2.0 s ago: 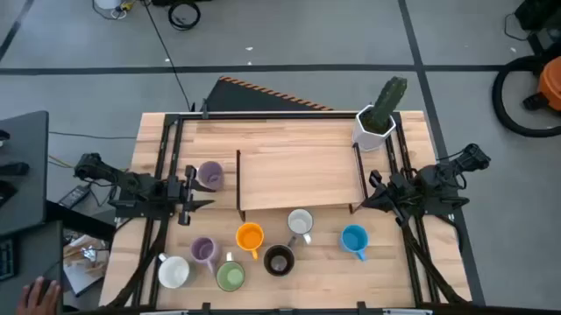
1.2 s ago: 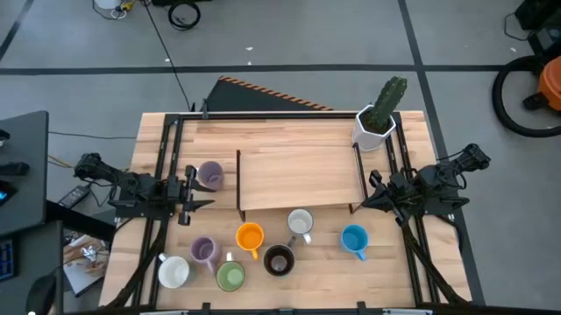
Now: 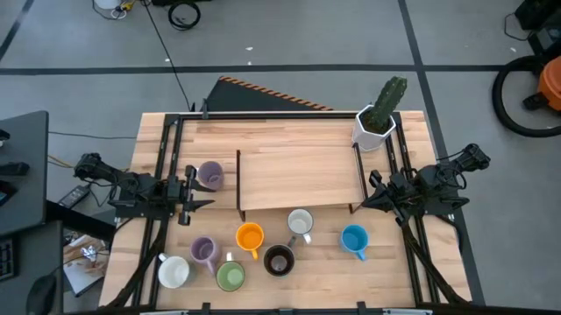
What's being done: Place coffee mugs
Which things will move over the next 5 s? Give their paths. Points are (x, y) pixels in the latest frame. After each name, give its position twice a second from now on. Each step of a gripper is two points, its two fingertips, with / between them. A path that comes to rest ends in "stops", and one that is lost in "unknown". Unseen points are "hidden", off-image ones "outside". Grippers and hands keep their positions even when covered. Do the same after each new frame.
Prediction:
robot's left gripper: (216, 192)/(215, 200) (216, 192)/(214, 200) (215, 191)/(214, 198) (213, 186)/(212, 194) (211, 185)/(210, 193) (209, 175)/(209, 184) (211, 175)/(211, 183) (211, 172)/(212, 179) (210, 166)/(212, 173) stops
robot's right gripper: (362, 205)/(362, 204) (362, 205)/(362, 204) (363, 194)/(363, 193) (378, 177)/(378, 177) (374, 170)/(373, 169) (342, 194)/(342, 193) (338, 226)/(338, 223) (343, 245)/(343, 244) (347, 247)/(347, 245) (352, 251)/(356, 241) (351, 250)/(355, 241)

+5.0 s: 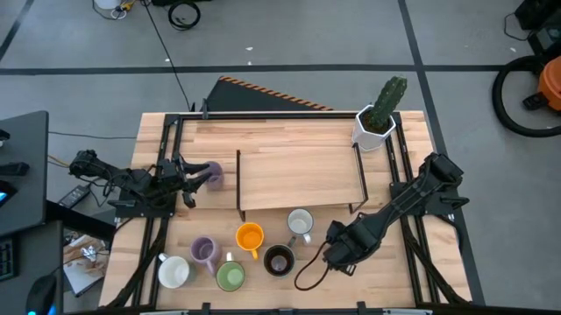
blue mug: hidden hidden hidden hidden hidden (357, 227) hidden hidden hidden hidden (329, 152)
robot's right gripper: (351, 250)/(355, 241) (352, 242)/(356, 233) (346, 247)/(350, 239) (348, 246)/(350, 242) (353, 250)/(354, 249) (351, 252)/(351, 251) (345, 236)/(345, 235) (329, 211)/(329, 210) (326, 171)/(326, 170) (329, 158)/(330, 157) (332, 159)/(332, 157)

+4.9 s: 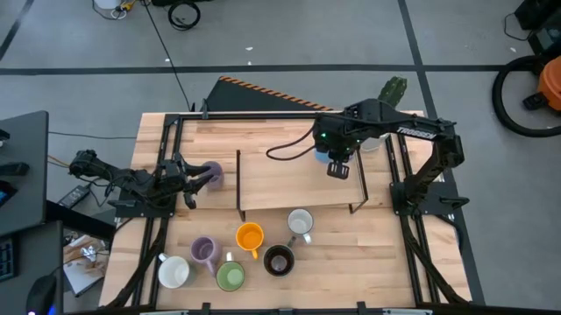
blue mug: (330, 151) (328, 156) (326, 162) (326, 166) (327, 167) (328, 167) (329, 166) (328, 165) (326, 163) (326, 158) hidden
robot's right gripper: (332, 158)/(332, 157) (330, 165)/(330, 164) (328, 171)/(328, 170) (327, 175)/(327, 174) (326, 181)/(327, 171) (322, 181)/(324, 169) (316, 171)/(322, 160) (310, 169)/(316, 160) (312, 170)/(315, 165) (320, 169)/(321, 167) (322, 166)/(321, 165)

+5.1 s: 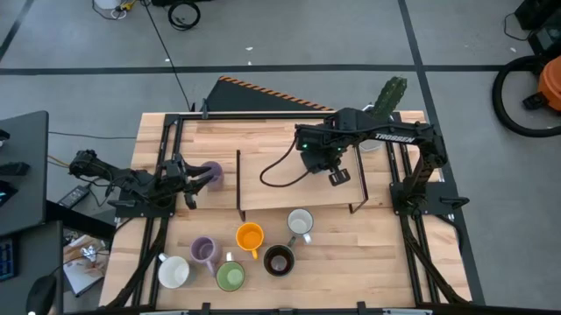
robot's right gripper: (322, 164)/(322, 163) (347, 164)/(346, 163) (352, 164)/(351, 163) (351, 160)/(350, 158) (351, 160)/(347, 153) (351, 161)/(347, 151) (349, 158)/(346, 147) (345, 161)/(343, 149) (346, 170)/(346, 160) (332, 179)/(332, 170) (326, 174)/(326, 166)

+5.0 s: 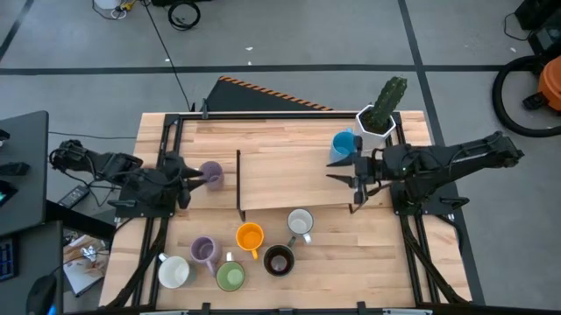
purple mug: (210, 177) hidden hidden hidden hidden hidden (205, 183) (207, 175) (222, 164) (250, 152) (287, 150)
robot's left gripper: (206, 174)/(208, 181) (207, 186)/(210, 192) (211, 176)/(218, 185) (218, 176)/(224, 184) (212, 186)/(213, 188) (203, 200)/(203, 201) (201, 199)/(201, 200) (200, 190)/(200, 191) (210, 179)/(210, 179) (239, 164)/(238, 165) (277, 158)/(276, 159)
robot's right gripper: (326, 174)/(326, 166) (313, 185)/(313, 177) (311, 187)/(312, 179) (311, 187)/(311, 179) (311, 187)/(311, 179) (311, 187)/(311, 179) (311, 187)/(311, 179) (311, 187)/(311, 179) (312, 184)/(313, 175) (320, 168)/(322, 161) (327, 161)/(328, 155)

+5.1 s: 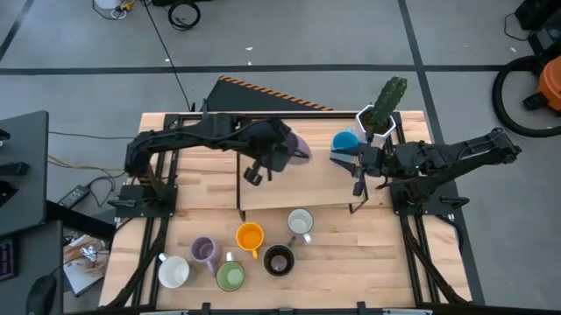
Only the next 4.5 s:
purple mug: (295, 150) (312, 152) (298, 158) (297, 157) (300, 157) (296, 157) (283, 157) (286, 157) stops
robot's left gripper: (284, 159)/(284, 160) (300, 161)/(299, 162) (287, 164)/(287, 165) (289, 162)/(287, 165) (291, 165)/(291, 166) (286, 162)/(286, 163) (276, 164)/(276, 165) (282, 162)/(279, 167) (285, 148)/(281, 160) (275, 153)/(272, 163)

